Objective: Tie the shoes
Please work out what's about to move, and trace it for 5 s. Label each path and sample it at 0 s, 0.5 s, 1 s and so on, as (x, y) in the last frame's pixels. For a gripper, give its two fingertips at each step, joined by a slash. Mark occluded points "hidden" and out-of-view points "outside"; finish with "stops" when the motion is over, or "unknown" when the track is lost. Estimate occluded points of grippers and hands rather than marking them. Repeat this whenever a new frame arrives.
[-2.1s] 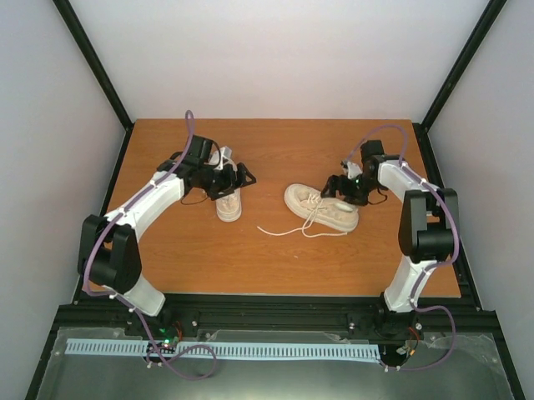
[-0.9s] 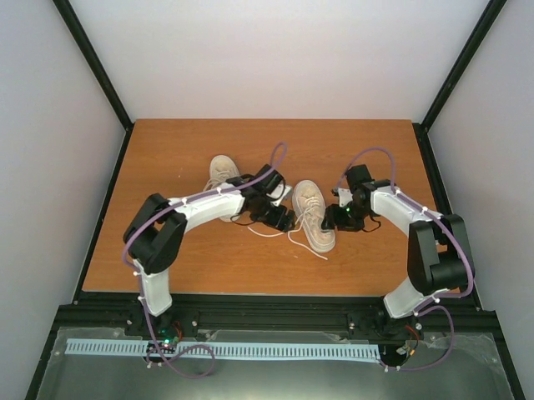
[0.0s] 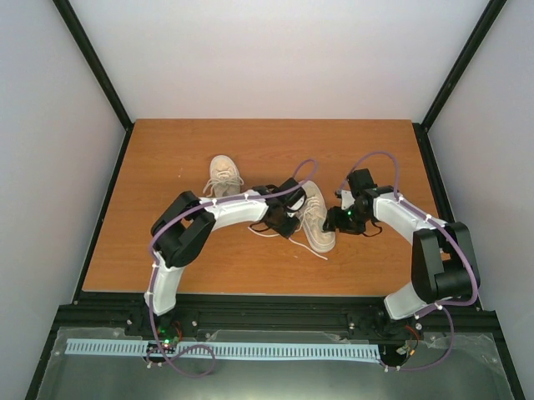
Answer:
beige lace-up sneaker: (314, 216) (312, 217) (287, 227) (285, 227) (285, 227) (285, 227) (285, 228) (290, 230) (304, 234) (298, 227) (296, 222)
robot's left gripper: (283, 227)/(293, 233) (279, 234)/(280, 234) (277, 235)/(277, 235) (274, 229)/(275, 229) (273, 230)/(274, 230) (273, 229)/(273, 229) (257, 234)/(272, 230) (262, 220)/(279, 214) (276, 202)/(292, 196) (270, 212)/(286, 207) (278, 206)/(287, 203)
robot's right gripper: (324, 228)/(339, 230) (324, 231)/(330, 231) (302, 238)/(305, 237) (284, 218)/(299, 216) (275, 216)/(285, 218) (273, 224)/(275, 225) (299, 209)/(299, 209) (304, 214)/(305, 214) (299, 208)/(299, 208) (293, 200)/(293, 200) (283, 202)/(284, 203)

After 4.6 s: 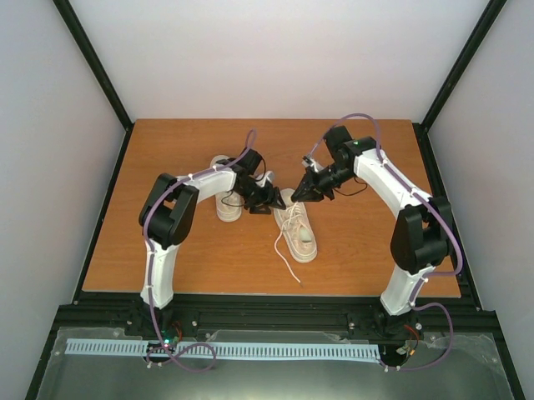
robot's left gripper: (271, 213)/(285, 208) (278, 204)/(288, 200) (251, 200)/(268, 198) (266, 202)/(278, 201) (277, 203)/(284, 203) (277, 203)/(285, 202) (282, 202)/(288, 202) (287, 203)/(287, 203) (266, 204)/(270, 204) (244, 217)/(262, 215) (243, 216)/(261, 214)
robot's right gripper: (292, 200)/(293, 200) (281, 201)/(282, 202) (280, 193)/(280, 194) (280, 192)/(280, 193) (281, 194)/(282, 195) (282, 194)/(282, 195) (282, 194)/(282, 195) (282, 195)/(284, 196) (285, 209)/(295, 212) (276, 251)/(288, 248) (280, 251)/(288, 247)

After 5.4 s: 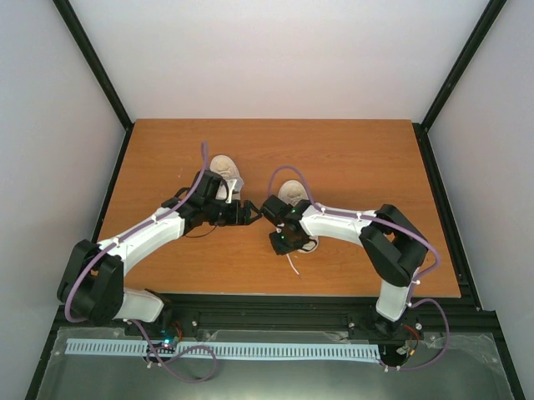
robot's left gripper: (242, 216)/(261, 215) (242, 217)/(260, 216) (250, 215)/(268, 213) (274, 225)/(287, 227) (269, 211)/(270, 212) (275, 184)/(283, 186) (251, 182)/(269, 177) (259, 209)/(276, 197) (265, 210)/(281, 196) (284, 185)/(286, 184) (300, 179)/(301, 178)
robot's right gripper: (282, 248)/(287, 246) (287, 249)/(288, 249) (333, 209)/(334, 209) (354, 196)/(355, 196) (319, 212)/(320, 212) (298, 229)/(298, 229) (320, 212)/(320, 212) (325, 205)/(326, 205) (324, 204)/(325, 204) (330, 194)/(331, 194) (331, 162)/(332, 162)

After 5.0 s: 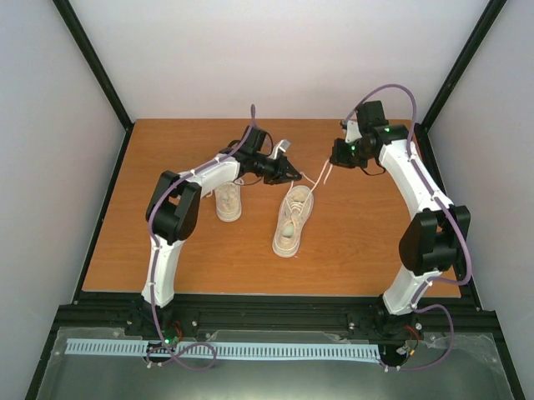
robot's left gripper: (300, 179)/(301, 178) (307, 179)/(311, 177) (308, 185)/(314, 185) (294, 195)/(307, 196) (259, 162)/(284, 162) (237, 160)/(263, 156) (233, 157)/(260, 153) (267, 171)/(287, 171) (307, 189)/(321, 193) (314, 193)/(314, 193) (296, 193)/(296, 193)
robot's right gripper: (331, 161)/(332, 161) (326, 155)/(326, 155) (323, 158)/(324, 158) (337, 188)/(338, 188) (332, 203)/(349, 207) (320, 193)/(332, 193) (324, 198)/(325, 198) (324, 164)/(325, 164) (315, 160)/(316, 160) (316, 158)/(317, 158) (327, 191)/(346, 199)

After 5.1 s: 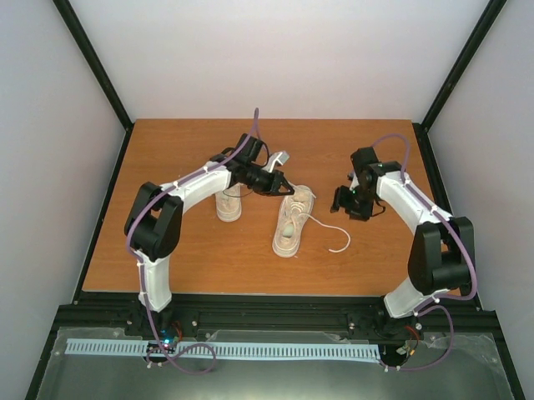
robot's left gripper: (293, 193)/(293, 193) (291, 199)/(291, 199) (290, 200)/(291, 200) (296, 195)/(298, 195) (300, 194)/(304, 194) (307, 194)/(311, 195) (303, 198)/(303, 198) stops
robot's right gripper: (332, 210)/(350, 217) (337, 239)/(352, 244) (339, 246)/(344, 248) (336, 178)/(336, 178) (317, 152)/(317, 152) (313, 152)/(314, 152) (311, 152)/(311, 152) (296, 168)/(314, 175) (295, 170)/(306, 175) (284, 188)/(291, 189) (284, 204)/(293, 205)

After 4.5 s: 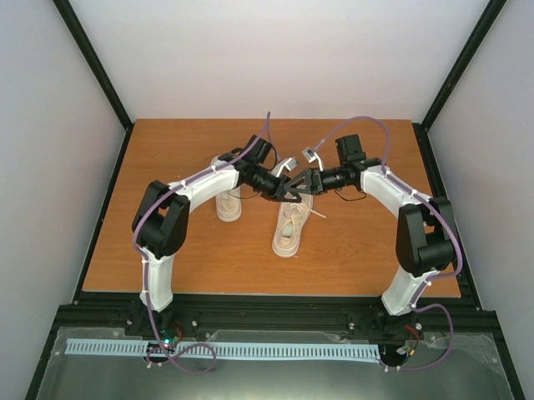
robot's left gripper: (299, 200)/(299, 200) (300, 199)/(300, 199) (299, 198)/(299, 198) (294, 195)/(299, 195) (277, 188)/(285, 190) (293, 207)/(298, 209) (294, 208)/(301, 211) (296, 212)/(301, 215) (294, 211)/(303, 215) (299, 211)/(303, 213) (303, 212)/(303, 212)
robot's right gripper: (284, 188)/(291, 190) (284, 206)/(293, 207) (286, 206)/(292, 206) (292, 206)/(292, 206) (296, 204)/(296, 204) (296, 206)/(297, 206) (299, 206)/(299, 206) stops

